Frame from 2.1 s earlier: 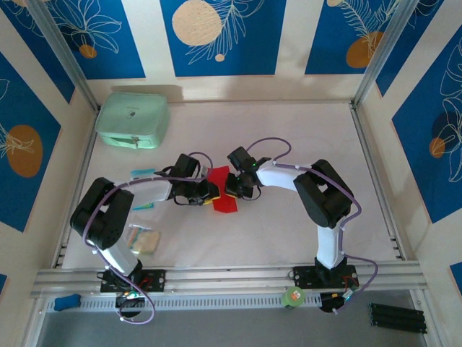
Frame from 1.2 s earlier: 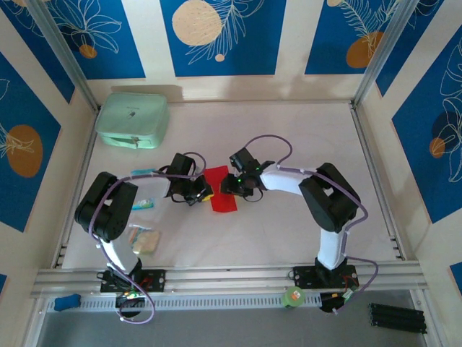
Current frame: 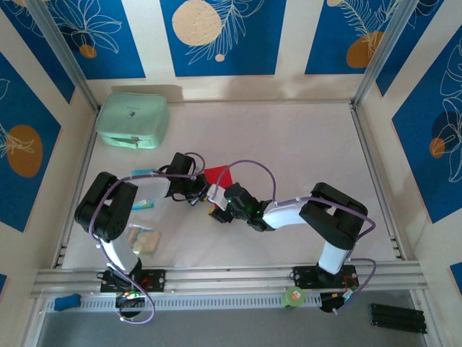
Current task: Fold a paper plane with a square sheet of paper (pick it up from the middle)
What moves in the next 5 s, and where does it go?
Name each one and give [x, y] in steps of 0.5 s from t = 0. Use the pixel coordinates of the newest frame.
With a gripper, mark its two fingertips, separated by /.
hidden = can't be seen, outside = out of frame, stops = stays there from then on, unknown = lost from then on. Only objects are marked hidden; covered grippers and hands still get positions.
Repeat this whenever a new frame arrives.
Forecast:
robot's left gripper: [214, 194]/[214, 194] [212, 196]/[213, 194] [200, 186]/[206, 180] [214, 183]/[217, 180] [214, 187]/[217, 186] [215, 187]/[217, 187] [216, 187]/[217, 187] [216, 187]/[217, 187] [213, 182]/[216, 180] [208, 193]/[210, 192] [216, 195]/[217, 194]
robot's right gripper: [213, 208]/[221, 195] [217, 202]/[218, 199] [222, 205]/[222, 205] [221, 204]/[221, 204] [221, 200]/[221, 200] stops

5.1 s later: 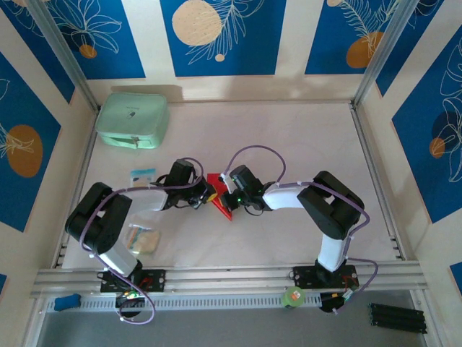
robot's right gripper: [223, 199]/[223, 199] [223, 199]/[223, 199] [223, 199]/[223, 199] [223, 199]/[223, 199] [222, 199]/[222, 199] [222, 199]/[223, 199] [222, 191]/[229, 188] [220, 200]/[222, 200] [218, 206]/[218, 206] [220, 206]/[221, 206] [223, 208]/[223, 208]

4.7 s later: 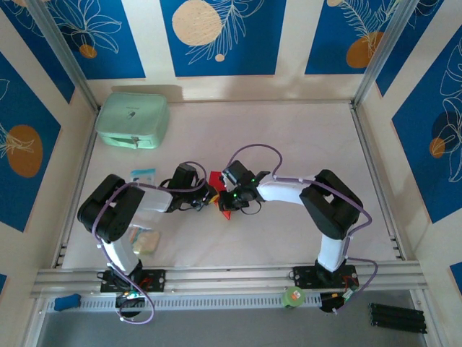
robot's right gripper: [222, 207]/[222, 207] [223, 209]/[223, 209] [223, 209]/[223, 209] [223, 209]/[223, 209] [223, 209]/[223, 209] [223, 209]/[223, 209] [222, 208]/[222, 208] [225, 214]/[225, 214] [228, 218]/[228, 218] [228, 211]/[228, 211] [224, 211]/[224, 211]

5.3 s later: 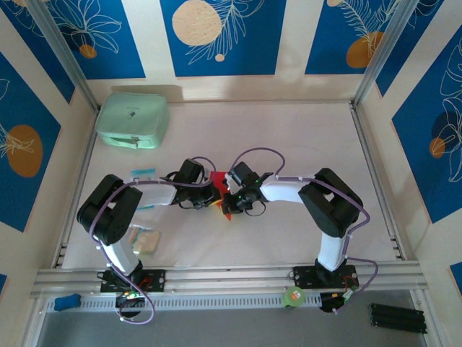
robot's left gripper: [220, 200]/[221, 199] [218, 202]/[219, 202] [206, 193]/[208, 193] [199, 176]/[201, 176] [218, 196]/[219, 196] [220, 202]/[220, 202] [221, 204]/[221, 204] [221, 196]/[224, 195] [209, 200]/[213, 197] [210, 203]/[214, 199] [213, 199]/[216, 196]
robot's right gripper: [225, 212]/[225, 212] [226, 212]/[226, 212] [227, 212]/[227, 212] [231, 211]/[231, 211] [227, 203]/[227, 203] [229, 207]/[229, 207] [236, 216]/[236, 216] [239, 205]/[240, 205] [231, 196]/[232, 196] [233, 200]/[235, 201] [233, 200]/[235, 201]

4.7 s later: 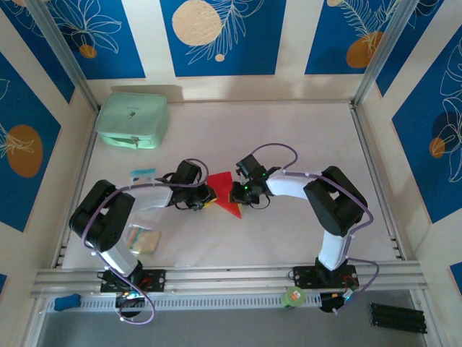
robot's left gripper: [211, 201]/[215, 198] [215, 198]/[217, 196] [215, 192]/[217, 190] [216, 192]/[216, 192] [215, 191]/[215, 191] [215, 192]/[215, 191] [208, 192]/[212, 187] [202, 192]/[204, 190] [209, 195]/[211, 193] stops
robot's right gripper: [233, 201]/[235, 201] [233, 200]/[235, 200] [233, 200]/[235, 200] [231, 194]/[236, 194] [223, 200]/[230, 195] [228, 207]/[232, 204] stops

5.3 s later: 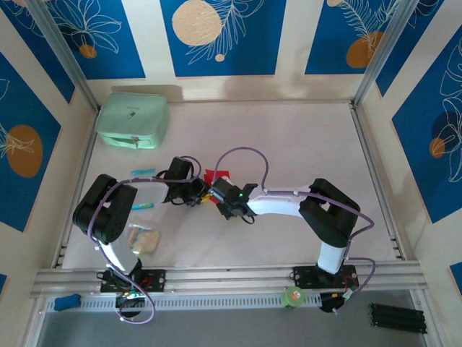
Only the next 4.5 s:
robot's left gripper: [210, 196]/[212, 193] [210, 196]/[212, 193] [207, 194]/[210, 191] [212, 195]/[215, 192] [216, 193]/[220, 190] [216, 192]/[220, 189] [215, 195]/[219, 191] [214, 196]/[218, 192] [219, 186]/[221, 184] [223, 187]/[224, 186]

